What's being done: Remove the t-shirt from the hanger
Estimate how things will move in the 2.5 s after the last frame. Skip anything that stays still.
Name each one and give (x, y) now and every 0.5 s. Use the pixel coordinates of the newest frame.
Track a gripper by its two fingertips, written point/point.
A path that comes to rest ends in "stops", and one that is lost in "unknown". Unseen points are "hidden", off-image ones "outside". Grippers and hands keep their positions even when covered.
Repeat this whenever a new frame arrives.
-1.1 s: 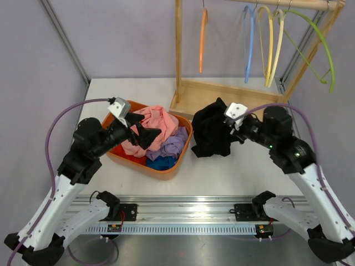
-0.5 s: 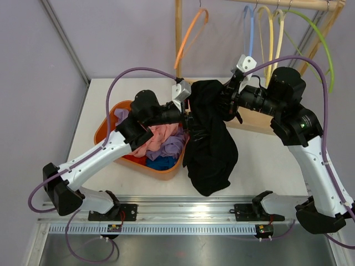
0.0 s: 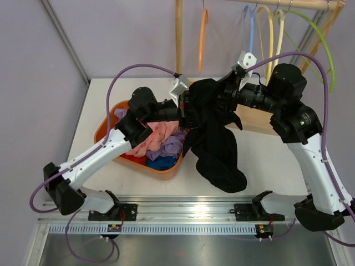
black t-shirt: (214, 135) (146, 100) (141, 130) (133, 136) stops
orange hanger: (203, 38) (191, 36) (203, 38) (193, 37) (201, 38) (194, 37)
robot's left gripper: (216, 118)/(216, 119) (147, 80)/(148, 81) (143, 109)/(144, 110) (136, 131)/(139, 131) (119, 124)/(136, 119) (104, 112)/(123, 108)
robot's right gripper: (201, 97)/(206, 87) (214, 93)/(232, 73) (223, 107)/(240, 93) (224, 129)/(239, 114) (225, 130)/(240, 116) (228, 120)/(246, 111)

